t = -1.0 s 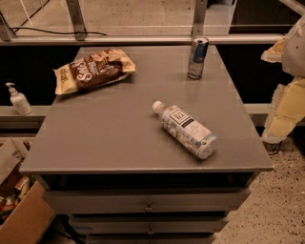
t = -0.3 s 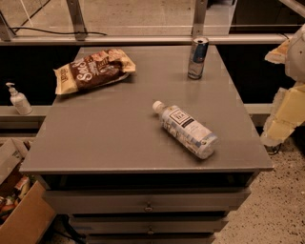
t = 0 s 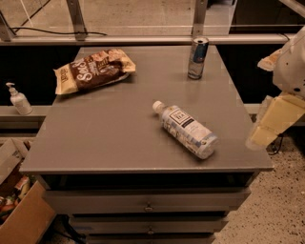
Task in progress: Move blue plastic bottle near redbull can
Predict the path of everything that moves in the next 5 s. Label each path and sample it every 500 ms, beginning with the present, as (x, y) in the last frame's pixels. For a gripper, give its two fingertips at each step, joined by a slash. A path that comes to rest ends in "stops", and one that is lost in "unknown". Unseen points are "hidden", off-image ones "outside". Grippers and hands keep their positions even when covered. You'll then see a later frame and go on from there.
clear plastic bottle with blue and white label: (187, 131) (187, 131) (187, 131) (187, 131) (187, 131) (185, 131) (179, 132) (176, 129) (178, 123) (187, 109) (193, 98)
robot gripper: (253, 145)/(259, 65) (231, 153)/(243, 76) (214, 160)/(229, 89) (202, 164)/(219, 96) (193, 169)/(210, 103) (189, 171)/(204, 113) (187, 162)/(194, 127) (189, 157)/(195, 127) (192, 148)/(197, 120) (201, 131)/(206, 105) (209, 118)/(213, 94)

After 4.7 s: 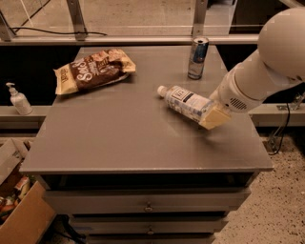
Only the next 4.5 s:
clear plastic bottle with blue and white label: (190, 104) (195, 95) (198, 86) (198, 81) (198, 80) (200, 78) (202, 76) (203, 75) (205, 77) (205, 78)
blue and silver Red Bull can: (198, 58) (198, 58) (198, 58) (198, 58) (198, 57) (200, 56) (201, 55) (203, 55) stops
robot gripper: (204, 126)/(209, 101) (211, 114)/(216, 91) (214, 104)/(218, 82) (214, 97)/(218, 76) (214, 97)/(218, 76) (216, 94)/(219, 74) (217, 92)/(220, 72) (218, 92)/(224, 68) (222, 99)/(234, 61) (224, 103)/(240, 56)

